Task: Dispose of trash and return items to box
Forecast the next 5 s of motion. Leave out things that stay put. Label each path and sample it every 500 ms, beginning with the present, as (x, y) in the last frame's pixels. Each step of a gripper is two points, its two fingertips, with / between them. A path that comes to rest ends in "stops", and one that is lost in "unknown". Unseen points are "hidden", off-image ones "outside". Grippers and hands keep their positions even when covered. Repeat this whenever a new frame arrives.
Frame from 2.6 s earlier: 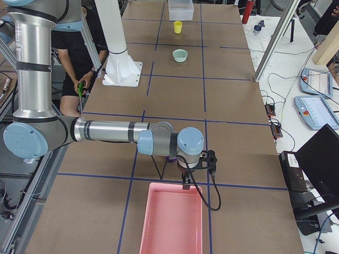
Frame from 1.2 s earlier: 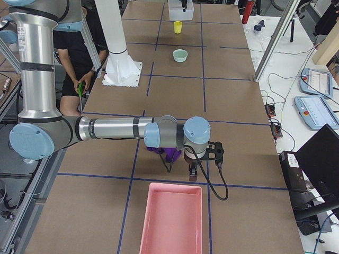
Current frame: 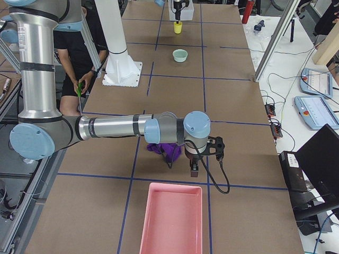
yellow cup: (178, 27) (178, 27) (178, 27) (179, 24) (181, 21) (184, 17) (194, 4) hidden hidden hidden hidden
purple cloth: (166, 150) (166, 150) (166, 150) (166, 150) (166, 150) (166, 150) (166, 150) (167, 150) (167, 151) (167, 151) (175, 146)
robot's left gripper: (178, 22)/(177, 26) (178, 24)/(176, 28) (178, 26)/(176, 28) (177, 27)/(177, 27) (178, 23)/(178, 23) (184, 17)/(184, 18) (195, 2)/(195, 3) outside outside outside outside
robot's right gripper: (194, 154)/(194, 173) (194, 154)/(194, 173) (194, 153)/(194, 172) (195, 144)/(196, 163) (191, 140)/(191, 157) (180, 139)/(179, 155) (173, 139)/(171, 154) (166, 139)/(165, 153) (160, 145)/(159, 156) (162, 147)/(162, 149) (169, 137)/(169, 138)

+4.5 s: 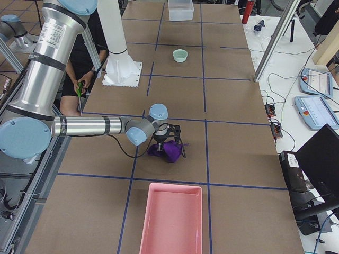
yellow cup: hidden hidden (186, 4) (184, 7) (183, 10) stops
purple cloth: (167, 151) (175, 146) (183, 142) (186, 149) (190, 156) (191, 174) (190, 197) (189, 220) (184, 225) (179, 228) (174, 232)
robot's left gripper: outside outside (185, 4)/(185, 5) (182, 11)/(182, 11) (184, 9)/(182, 12) outside/(188, 2) outside (191, 8)/(190, 11) (185, 17)/(185, 20) (180, 28)/(181, 31) (175, 40)/(176, 44)
robot's right gripper: (161, 148)/(161, 149) (168, 137)/(168, 139) (180, 136)/(180, 138) (185, 141)/(185, 143) (187, 150)/(187, 152) (187, 158)/(188, 160) (190, 180)/(191, 182) (187, 213)/(188, 215) (175, 227)/(176, 230) (180, 195)/(180, 216) (189, 162)/(189, 181)

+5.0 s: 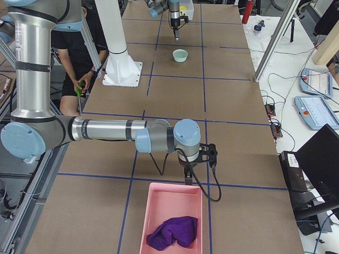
pale green bowl: (180, 56) (180, 56) (180, 56) (180, 53) (183, 45) (187, 31) (192, 14) hidden hidden hidden (183, 6)
robot's left gripper: (175, 41)/(176, 44) (176, 49)/(178, 52) (177, 51)/(178, 54) (178, 53)/(178, 53) (180, 45)/(180, 45) (188, 29)/(188, 29) (192, 10)/(192, 11) outside outside outside outside
robot's right gripper: (189, 161)/(189, 180) (193, 144)/(193, 162) (194, 141)/(194, 159) (194, 141)/(194, 159) (194, 141)/(194, 159) (192, 142)/(192, 160) (191, 142)/(191, 160) (190, 145)/(189, 163) stops

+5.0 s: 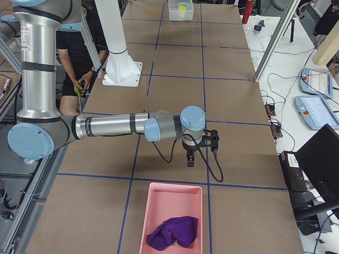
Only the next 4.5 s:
robot's right gripper: (191, 146)/(191, 163) (191, 145)/(191, 163) (192, 145)/(191, 163) (192, 145)/(191, 163) (191, 147)/(191, 164) (191, 148)/(191, 166) (190, 151)/(189, 169) (189, 154)/(187, 172) (188, 155)/(187, 173) (188, 156)/(187, 174)

